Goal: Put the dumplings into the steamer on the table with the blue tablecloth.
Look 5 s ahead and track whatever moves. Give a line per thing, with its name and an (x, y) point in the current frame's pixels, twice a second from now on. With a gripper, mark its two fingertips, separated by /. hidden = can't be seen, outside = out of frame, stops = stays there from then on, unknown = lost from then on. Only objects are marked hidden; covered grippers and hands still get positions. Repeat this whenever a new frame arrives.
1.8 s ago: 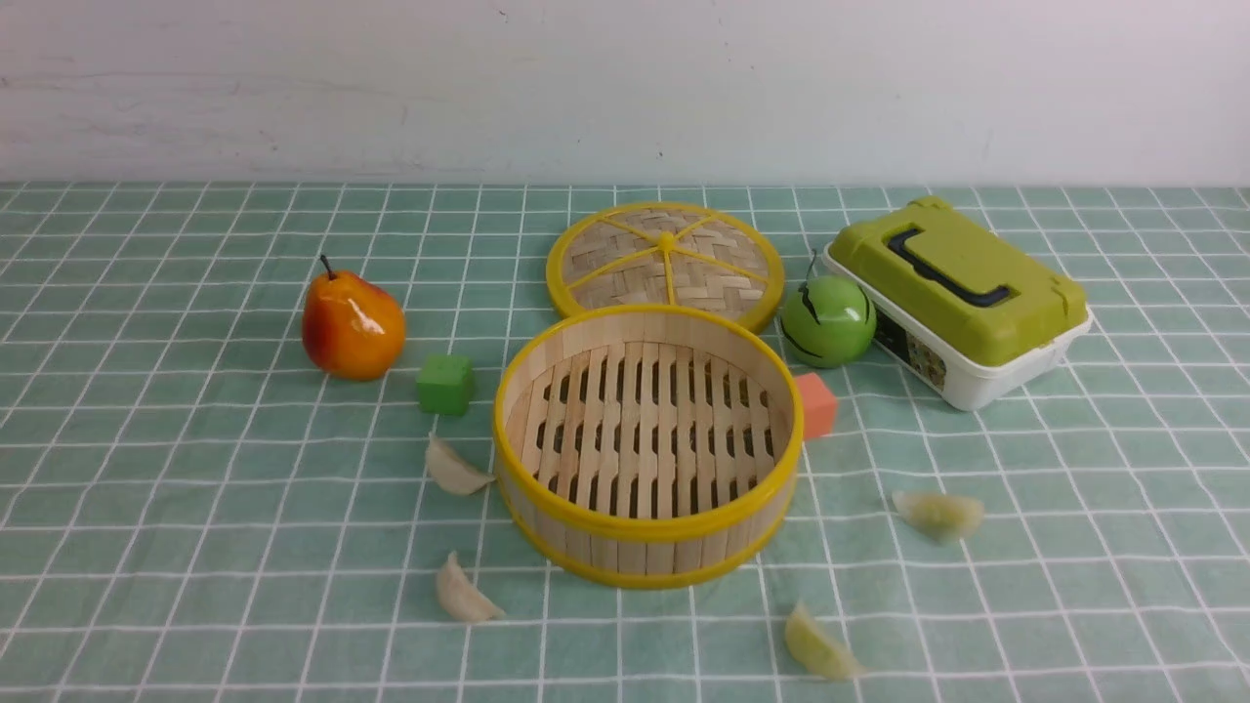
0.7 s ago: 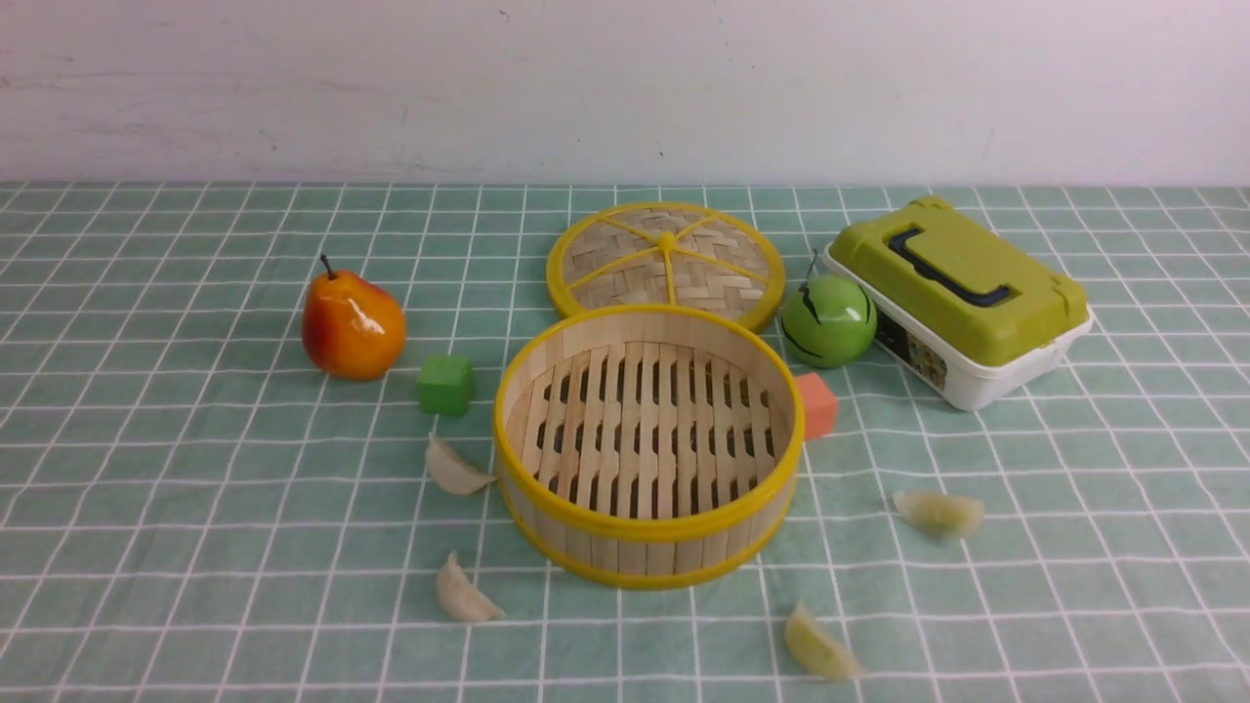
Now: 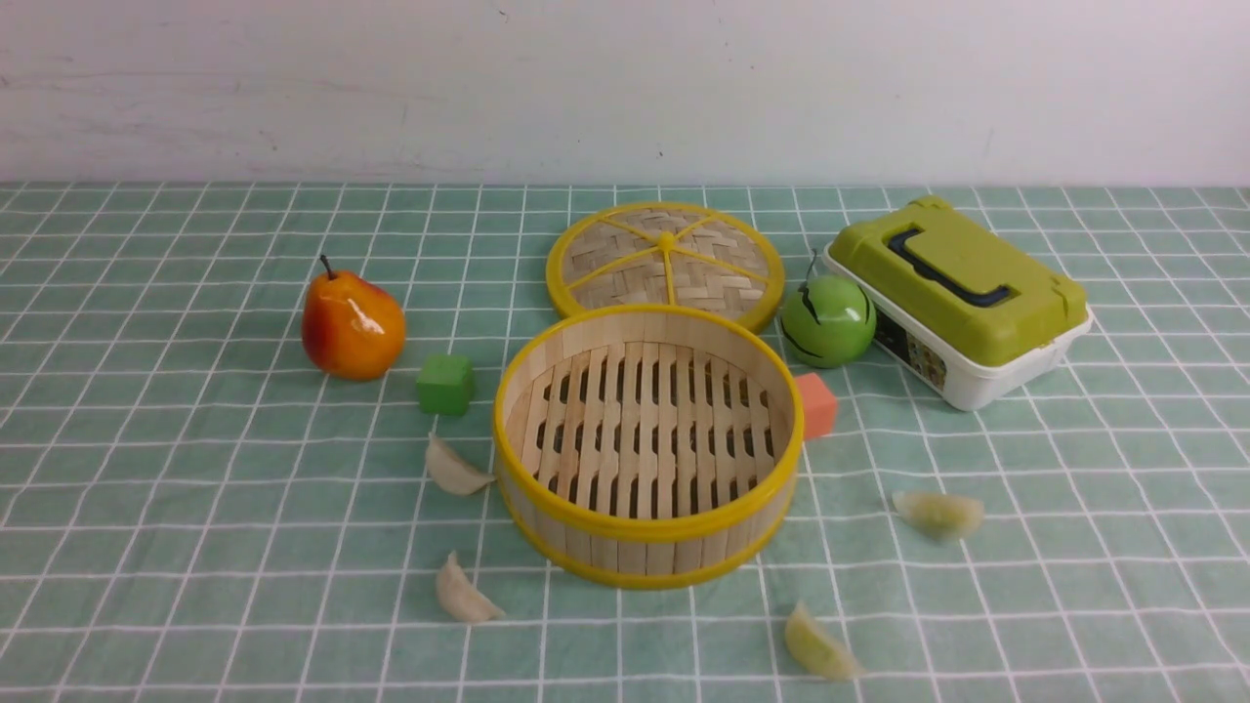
white dumpling: (455, 469) (455, 469) (455, 469) (455, 469) (454, 470) (473, 425) (583, 279) (668, 383) (656, 394) stops
white dumpling: (463, 592) (463, 592) (463, 592) (463, 592) (463, 592) (463, 592) (463, 592) (463, 592) (463, 592) (463, 592) (484, 496)
robot's left gripper: outside (63, 663)/(67, 640) (100, 584)/(100, 584) (327, 426)/(387, 412) (404, 473)/(482, 444) (431, 457)/(458, 449) (628, 260)/(658, 258) (656, 367)/(703, 367) (396, 241)/(496, 261) (392, 569)/(471, 553) (443, 603)/(478, 595)
robot's right gripper: outside outside (1167, 555)/(1167, 555) (1048, 589)/(1050, 588) (1049, 594)/(1051, 592) (1051, 592)/(1055, 589) (1050, 582)/(1055, 579) (1049, 588)/(1057, 583) (1048, 587)/(1056, 582) (1035, 583)/(1044, 578) (1034, 586)/(1045, 579)

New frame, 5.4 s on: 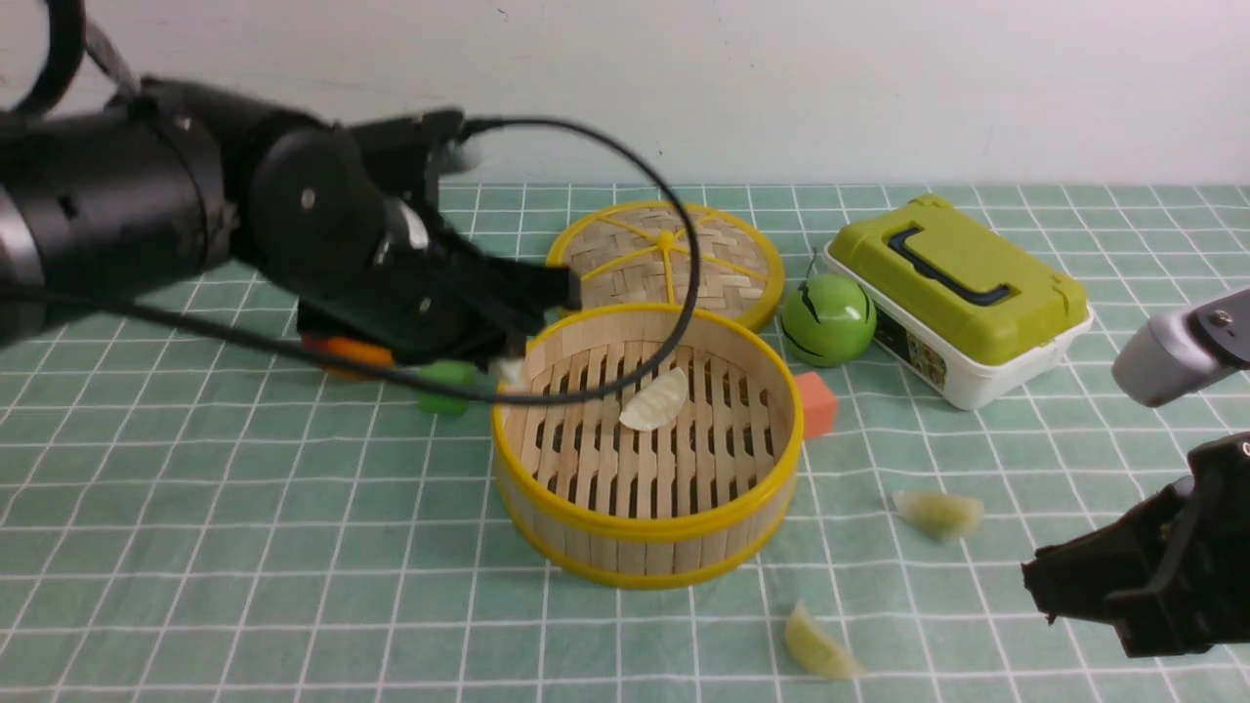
white dumpling: (512, 369) (576, 390) (604, 396) stops
pale green dumpling: (818, 646) (818, 646) (818, 646) (818, 646) (829, 642) (803, 566) (720, 463) (666, 464) (611, 465) stops
pale green dumpling: (939, 514) (939, 514) (939, 514) (939, 514) hidden (939, 514) (939, 514) (939, 514) (939, 514) (939, 514) (930, 483)
robot's left gripper: (494, 353)/(520, 351) (587, 374)/(610, 373) (547, 324)/(609, 327) (320, 425)/(320, 425) outside outside outside outside outside outside outside
robot's right gripper: (1034, 585)/(1046, 578) (1033, 585)/(1046, 577) (1038, 566)/(1045, 561) (881, 614)/(888, 606) (776, 653)/(818, 595) (795, 635)/(818, 615) (624, 389)/(651, 378) (573, 448)/(621, 430) (796, 399)/(865, 354) (917, 508)/(963, 464) (915, 530)/(937, 511)

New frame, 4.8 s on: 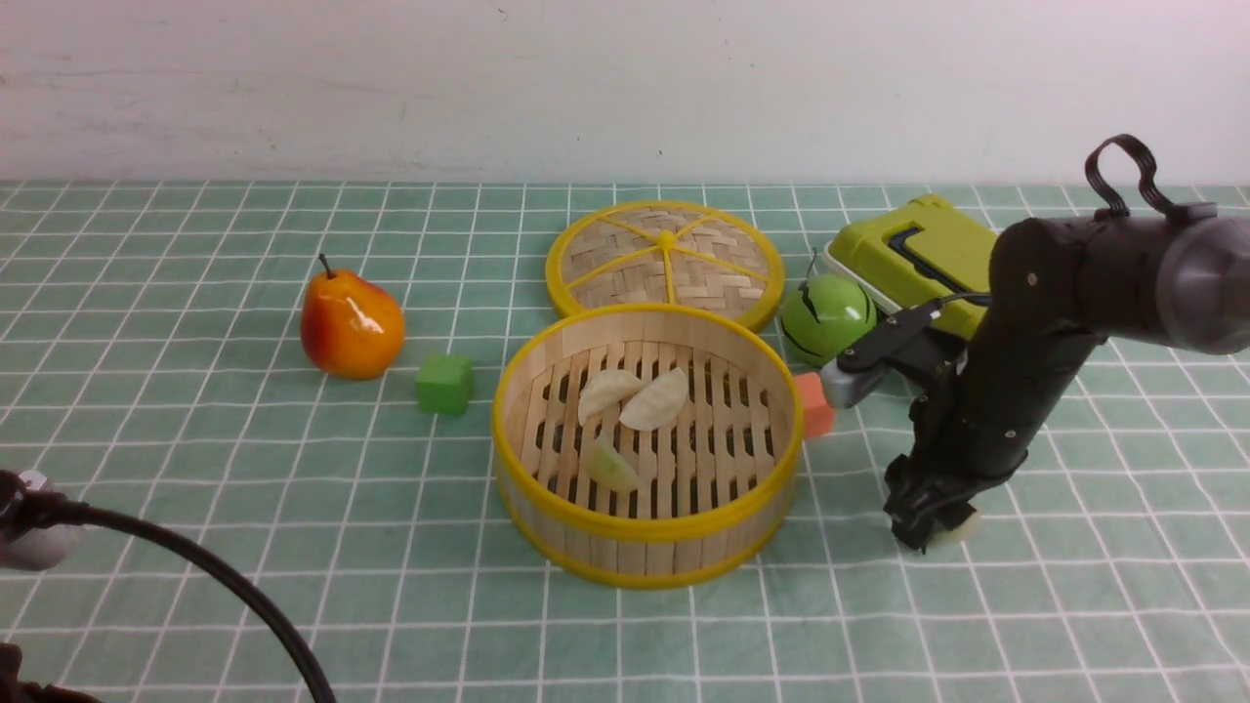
pale green dumpling: (945, 521) (906, 426) (670, 449) (676, 437) stops
robot's right gripper: (903, 539)/(939, 504) (886, 436)/(912, 419) (654, 447)/(683, 430) (672, 396)/(728, 367) (811, 267)/(811, 267) (1043, 328)/(1045, 327) (1050, 371)/(1054, 368) outside outside outside outside

